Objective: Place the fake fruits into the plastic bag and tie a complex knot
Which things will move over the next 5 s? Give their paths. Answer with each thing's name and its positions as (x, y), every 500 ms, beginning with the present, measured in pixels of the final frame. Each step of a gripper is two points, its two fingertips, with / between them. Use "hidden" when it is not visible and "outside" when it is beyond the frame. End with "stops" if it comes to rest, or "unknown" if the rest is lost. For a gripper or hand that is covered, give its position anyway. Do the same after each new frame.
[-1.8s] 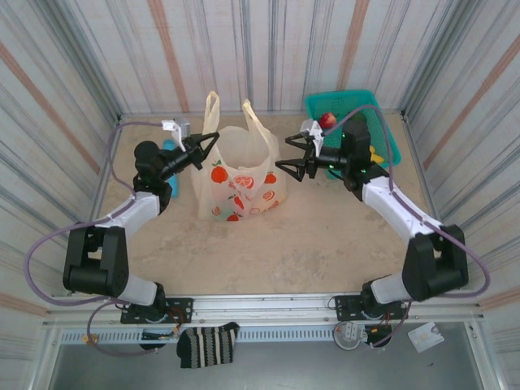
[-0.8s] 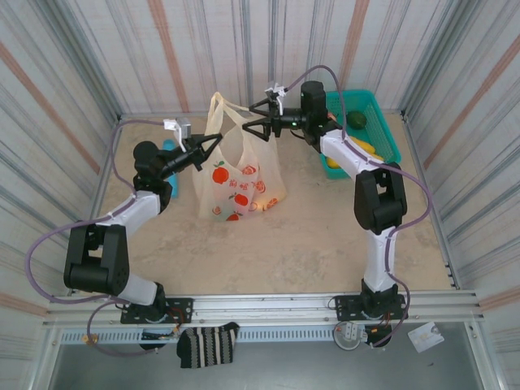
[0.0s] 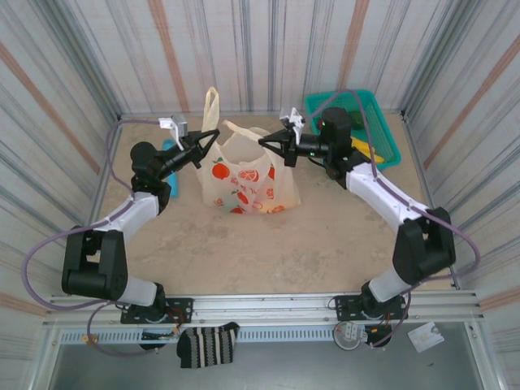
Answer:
translucent plastic bag with fruit print: (246, 169) (244, 172) (243, 176) (242, 177) (243, 176) (243, 175) (243, 175) (246, 176) (252, 184) (251, 188) (250, 192)
robot's left gripper: (218, 131)/(218, 131) (226, 136)/(226, 137) (224, 135)/(224, 135) (223, 134)/(223, 134) (225, 135)/(225, 135) (226, 136)/(226, 136) (226, 136)/(226, 136) (236, 136)/(236, 137) (250, 150)/(251, 150) (251, 149)/(253, 154) (250, 146)/(254, 156)
robot's right gripper: (259, 142)/(259, 142) (262, 164)/(265, 153) (254, 157)/(261, 137) (276, 158)/(292, 139) (266, 144)/(286, 141) (255, 143)/(279, 135) (260, 144)/(270, 139) (260, 145)/(260, 145) (259, 150)/(259, 150) (254, 154)/(254, 154) (247, 159)/(247, 159)

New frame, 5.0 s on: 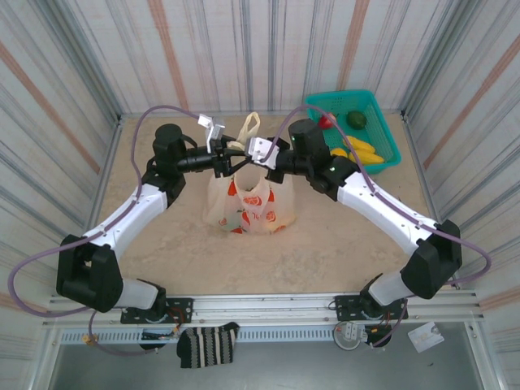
robot's left gripper: (250, 146)/(254, 156) (252, 151)/(252, 151) (251, 154)/(251, 154) (251, 155)/(251, 155) (251, 155)/(252, 157) (251, 156)/(251, 156) (252, 159)/(252, 159) (251, 159)/(251, 159) (250, 157)/(252, 161) (247, 150)/(251, 159) (247, 150)/(252, 160)
robot's right gripper: (247, 159)/(247, 159) (245, 161)/(245, 161) (252, 169)/(262, 145) (260, 108)/(273, 104) (258, 126)/(258, 126) (262, 120)/(262, 120) (260, 190)/(260, 190) (258, 170)/(258, 170) (267, 163)/(267, 163) (264, 166)/(264, 166) (257, 172)/(257, 172)

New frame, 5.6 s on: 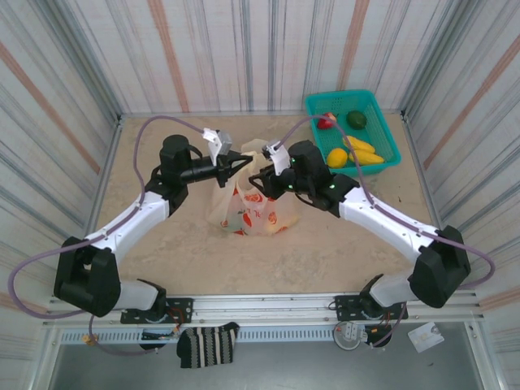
robot's left gripper: (251, 158)/(251, 159) (252, 161)/(252, 161) (254, 166)/(254, 166) (254, 167)/(254, 167) (253, 166)/(253, 166) (252, 165)/(252, 166) (252, 166)/(252, 166) (250, 164)/(251, 164) (250, 163)/(250, 163) (246, 157)/(251, 169) (230, 146)/(238, 160)
robot's right gripper: (251, 179)/(261, 172) (274, 164)/(280, 152) (263, 174)/(264, 158) (260, 166)/(260, 161) (259, 171)/(259, 161) (259, 184)/(255, 163) (249, 177)/(248, 158) (248, 164)/(249, 158) (249, 155)/(250, 150) (250, 145)/(250, 145) (255, 149)/(255, 149)

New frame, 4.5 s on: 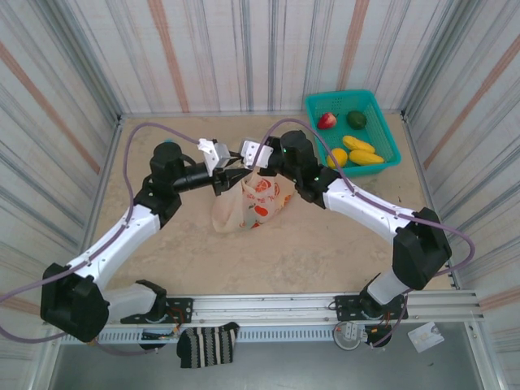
robot's left gripper: (246, 157)/(251, 169) (230, 146)/(238, 161) (239, 146)/(247, 157) (229, 129)/(237, 134) (242, 137)/(247, 142) (248, 142)/(253, 148) (248, 147)/(252, 150) (250, 149)/(250, 149) (249, 149)/(249, 150) (246, 147)/(246, 147) (245, 147)/(245, 147)
robot's right gripper: (250, 144)/(250, 144) (255, 148)/(255, 148) (252, 153)/(252, 152) (250, 148)/(251, 145) (251, 148)/(251, 146) (253, 147)/(254, 144) (252, 147)/(252, 144) (252, 147)/(253, 144) (256, 149)/(259, 140) (265, 167)/(269, 157) (256, 186)/(261, 179)

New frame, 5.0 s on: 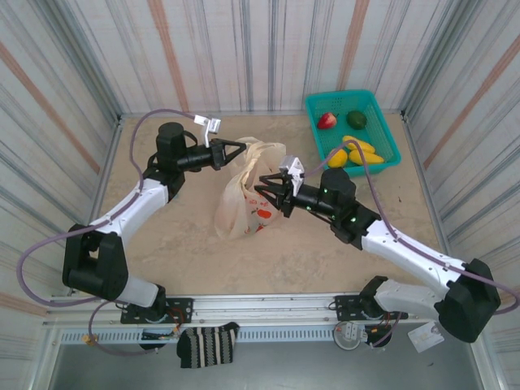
translucent plastic bag with fruit print: (251, 189) (251, 189) (251, 189) (251, 189) (253, 189) (253, 191) (253, 191) (254, 192) (263, 193) (273, 193) (272, 193)
robot's left gripper: (245, 147)/(245, 147) (248, 148)/(248, 148) (247, 148)/(248, 148) (245, 146)/(245, 146) (225, 142)/(225, 142) (213, 145)/(213, 145) (221, 147)/(221, 147) (215, 151)/(215, 151) (207, 153)/(207, 153) (209, 160)/(209, 160) (202, 155)/(202, 155)
robot's right gripper: (256, 187)/(260, 179) (244, 192)/(249, 184) (243, 184)/(244, 182) (249, 184)/(249, 184) (273, 189)/(273, 189) (297, 190)/(297, 190) (298, 173)/(298, 173) (312, 177)/(312, 177) (331, 187)/(331, 187) (345, 199)/(345, 199) (337, 191)/(337, 191)

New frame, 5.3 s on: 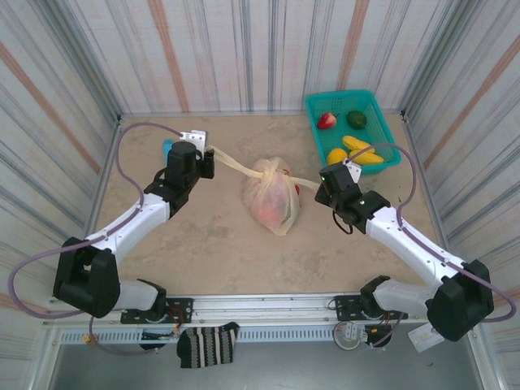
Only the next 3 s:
robot's left gripper: (200, 151)/(212, 152) (197, 140)/(226, 148) (169, 167)/(198, 174) (154, 193)/(180, 192) (164, 178)/(190, 180) stops
robot's right gripper: (322, 186)/(335, 192) (325, 170)/(357, 168) (351, 188)/(381, 190) (353, 185)/(379, 191) (345, 176)/(370, 178) stops

